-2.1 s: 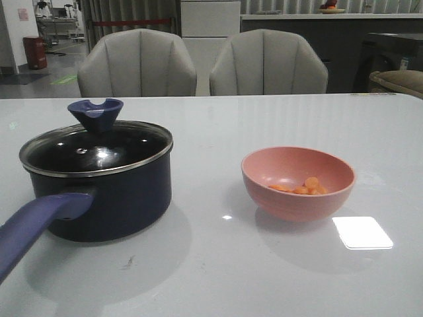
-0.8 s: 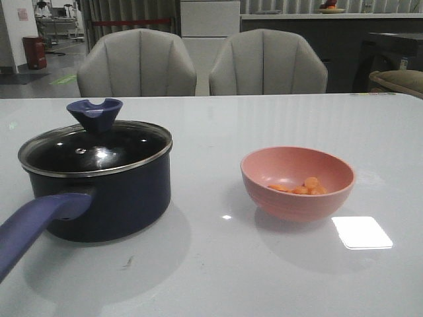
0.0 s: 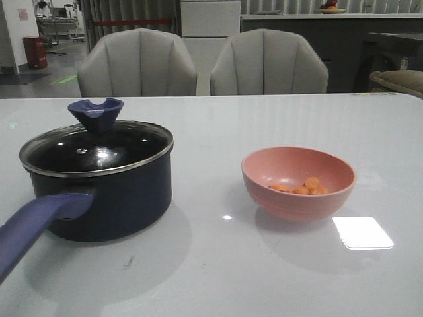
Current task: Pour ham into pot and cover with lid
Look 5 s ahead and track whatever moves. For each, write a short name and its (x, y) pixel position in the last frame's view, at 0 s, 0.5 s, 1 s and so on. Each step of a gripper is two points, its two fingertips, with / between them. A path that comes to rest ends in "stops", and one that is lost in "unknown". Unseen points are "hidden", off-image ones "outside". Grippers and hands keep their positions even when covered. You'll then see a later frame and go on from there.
glass pot lid with blue knob: (96, 141) (96, 141) (96, 141) (96, 141) (96, 141) (96, 141) (96, 141) (93, 134) (55, 102) (11, 99) (7, 135)
robot's left gripper: outside outside outside outside/(21, 68) (95, 120)/(151, 116) (126, 137)/(178, 135) (129, 160)/(174, 158) (129, 159)/(168, 158) (96, 102)/(136, 106) outside/(20, 123) outside

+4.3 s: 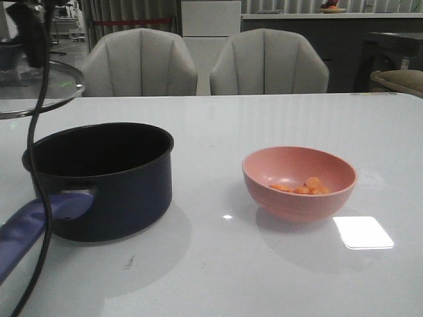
glass pot lid with blue knob: (13, 84) (9, 120) (5, 155) (2, 187) (2, 196) stops
robot's left gripper: (32, 98)/(74, 104) outside outside outside outside outside outside outside stops

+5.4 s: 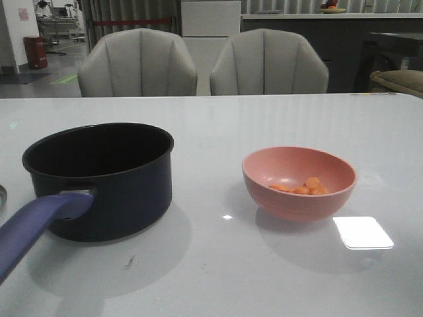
pink bowl: (299, 184) (299, 184) (300, 183) (276, 150) (206, 81) (113, 64) (106, 75) (99, 86) (134, 84) (193, 75) (253, 66)
orange ham slices: (301, 189) (301, 189) (301, 188) (277, 156) (208, 94) (117, 92) hidden hidden hidden hidden hidden
robot's right gripper: outside (358, 103)/(400, 110) (332, 161)/(358, 165) (332, 151)/(346, 153) (235, 49)/(248, 52) (151, 10)/(165, 10) outside (118, 13)/outside (141, 11)/(153, 3) outside (270, 6)/(282, 6)

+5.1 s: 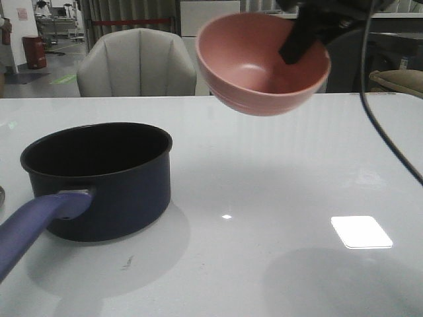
pink bowl: (263, 64) (300, 135) (316, 176) (317, 186) stops
robot's right gripper: (291, 21)/(303, 21) (343, 111)/(355, 112) (341, 145)/(354, 146) (336, 132)/(365, 132) outside outside outside stops

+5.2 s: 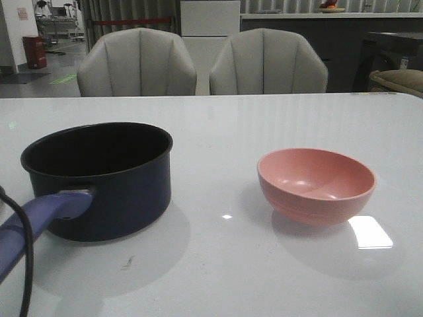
glass pot lid with blue knob: (2, 196) (2, 196) (2, 196) (2, 191) (7, 127) (47, 88) (80, 121) (95, 131) (95, 141) stops
robot's left gripper: outside outside outside outside outside/(18, 156) (93, 109)/(128, 107) (116, 140)/(151, 141) (131, 149)/(165, 150) (133, 160)/(167, 161) (141, 127)/(181, 126) (90, 29)/(139, 21)

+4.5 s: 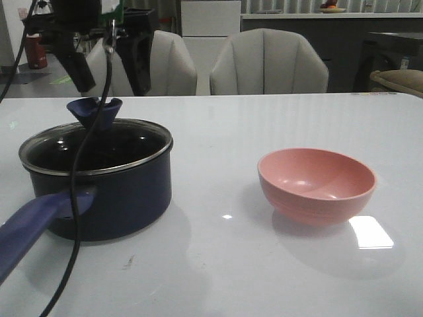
robot's left gripper: (141, 129)/(181, 129) (94, 33)/(142, 26) outside outside stops

